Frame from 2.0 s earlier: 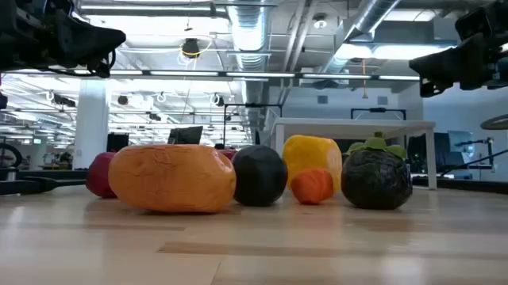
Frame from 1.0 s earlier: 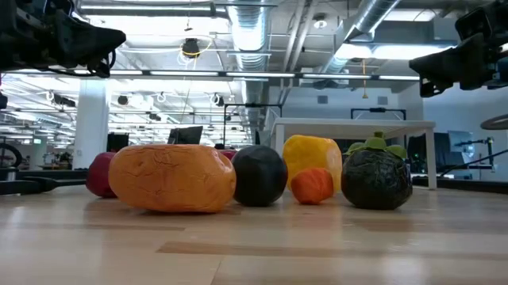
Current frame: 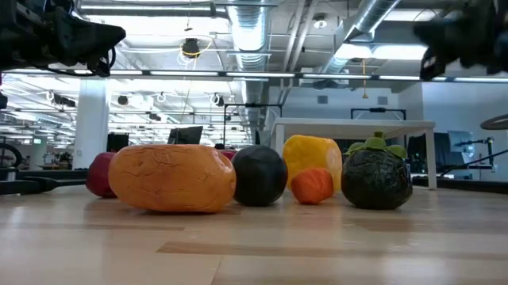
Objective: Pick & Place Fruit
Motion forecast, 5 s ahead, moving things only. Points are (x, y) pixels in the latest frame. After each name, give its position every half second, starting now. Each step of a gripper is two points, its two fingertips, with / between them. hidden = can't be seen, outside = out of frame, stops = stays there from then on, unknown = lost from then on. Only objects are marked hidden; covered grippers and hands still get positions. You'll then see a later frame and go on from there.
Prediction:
red bowl with gray rim: (506, 142) (506, 142) (506, 142) (506, 142) (506, 148) (504, 142) (413, 111) (321, 80) (323, 94) (327, 102) (329, 104)
robot's left gripper: (124, 33)/(123, 32) (124, 32)/(123, 30) (125, 35)/(124, 34) (130, 48)/(129, 47) (132, 49)/(130, 48) (132, 48)/(131, 47) (132, 46)/(131, 45) stops
robot's right gripper: (419, 22)/(417, 23) (413, 1)/(411, 3) outside/(498, 63) outside outside outside (376, 46)/(376, 49) (356, 78)/(358, 80) (355, 95)/(357, 97) (362, 101)/(365, 104) (362, 101)/(368, 106)

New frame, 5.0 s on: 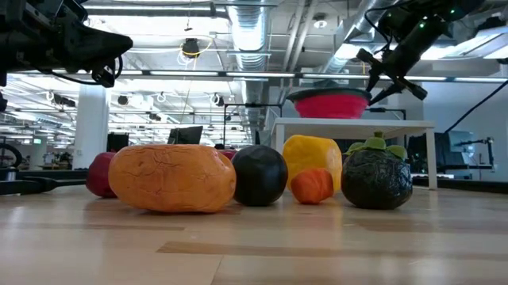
dark mangosteen with green leaves: (376, 173) (376, 173) (376, 173) (376, 173) (392, 173) (382, 142) (364, 120) (344, 100) (332, 89) hidden hidden
robot's left gripper: (132, 44)/(131, 43) (132, 43)/(130, 42) (132, 40)/(130, 39) (132, 40)/(131, 38) (137, 61)/(136, 59) (141, 59)/(140, 57) (142, 48)/(141, 47) stops
robot's right gripper: (362, 101)/(368, 106) (361, 64)/(374, 76) (359, 22)/(361, 33) (368, 124)/(363, 130) (368, 194)/(368, 184) (373, 174)/(377, 173) (295, 21)/(308, 34) (314, 86)/(327, 91) (313, 116)/(327, 119) (309, 116)/(324, 119) (306, 109)/(322, 113)

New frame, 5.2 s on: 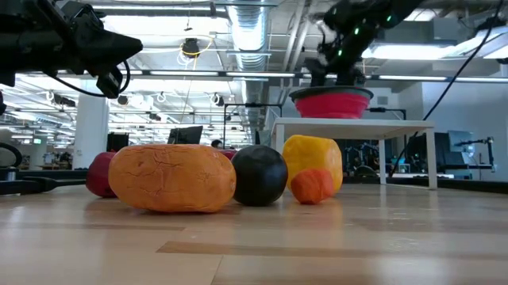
yellow bell pepper: (312, 165) (312, 165) (315, 165) (320, 166) (325, 167) (325, 167) (325, 167) (317, 167) (308, 166) (315, 164) (342, 169)
robot's left gripper: (142, 48)/(141, 46) (142, 47)/(141, 46) (144, 53)/(143, 52) (146, 63)/(145, 61) (146, 61)/(145, 60) (146, 62)/(145, 60) (147, 63)/(146, 62) stops
robot's right gripper: (310, 93)/(326, 96) (299, 29)/(312, 37) (300, 95)/(314, 97) (297, 147)/(317, 141) (294, 116)/(319, 119) (296, 139)/(333, 140) (297, 148)/(335, 150) (300, 182)/(336, 177) (306, 183)/(329, 176) (316, 174)/(336, 166) (319, 139)/(337, 136)

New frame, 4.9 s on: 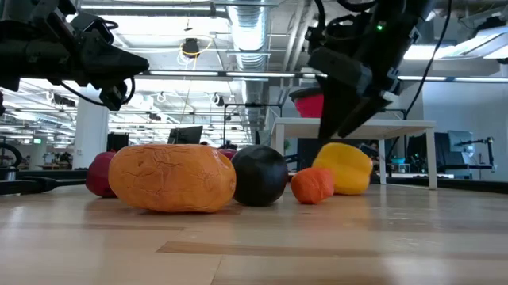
yellow bell pepper: (341, 169) (344, 169) (345, 169) (344, 170) (339, 168) (317, 117) (316, 55) (326, 64) hidden hidden hidden
robot's right gripper: (321, 139)/(339, 136) (327, 154)/(336, 146) (328, 162)/(333, 157) (330, 163)/(333, 158) (328, 184)/(328, 178) (287, 126)/(299, 120) (291, 28)/(308, 36) (311, 65)/(328, 72) (311, 93)/(328, 97) (309, 99)/(329, 102) (306, 49)/(323, 57)

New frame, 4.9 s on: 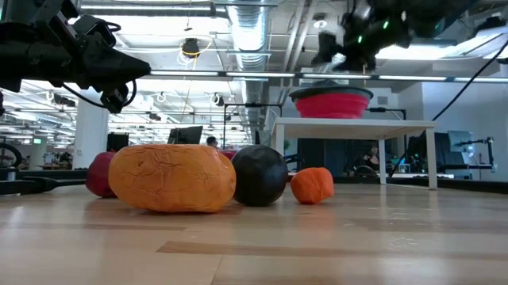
dark purple plum: hidden hidden hidden hidden hidden hidden (267, 172) (286, 132) (304, 14) (347, 63) (349, 85)
robot's left gripper: (150, 69)/(149, 67) (150, 69)/(149, 67) (149, 66)/(149, 65) (151, 75)/(151, 73) (154, 82)/(154, 80) (156, 85)/(155, 83) stops
robot's right gripper: (311, 62)/(330, 69) (292, 45)/(302, 53) (259, 133)/(274, 126) (253, 133)/(251, 121) (270, 165)/(248, 144) (266, 179)/(251, 162) (258, 174)/(251, 163) (292, 136)/(290, 136) outside/(311, 12) (340, 62)/(357, 70) (338, 90)/(355, 94)

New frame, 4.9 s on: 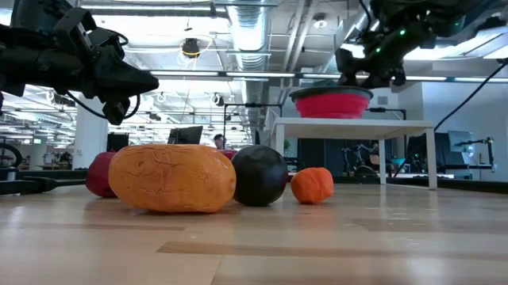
robot's left gripper: (159, 85)/(158, 83) (159, 84)/(158, 83) (159, 84)/(158, 83) (159, 84)/(158, 83) (149, 75)/(148, 73) (151, 71)/(149, 69) (148, 143)/(120, 149) (157, 154)/(122, 168) (147, 165)/(111, 179) (143, 166)/(121, 176) (202, 148)/(186, 158)
robot's right gripper: (338, 86)/(356, 91) (339, 98)/(357, 101) (339, 98)/(357, 101) (332, 89)/(355, 93) (307, 43)/(325, 49) (319, 30)/(330, 56) (265, 93)/(285, 121) (252, 90)/(270, 121) stops

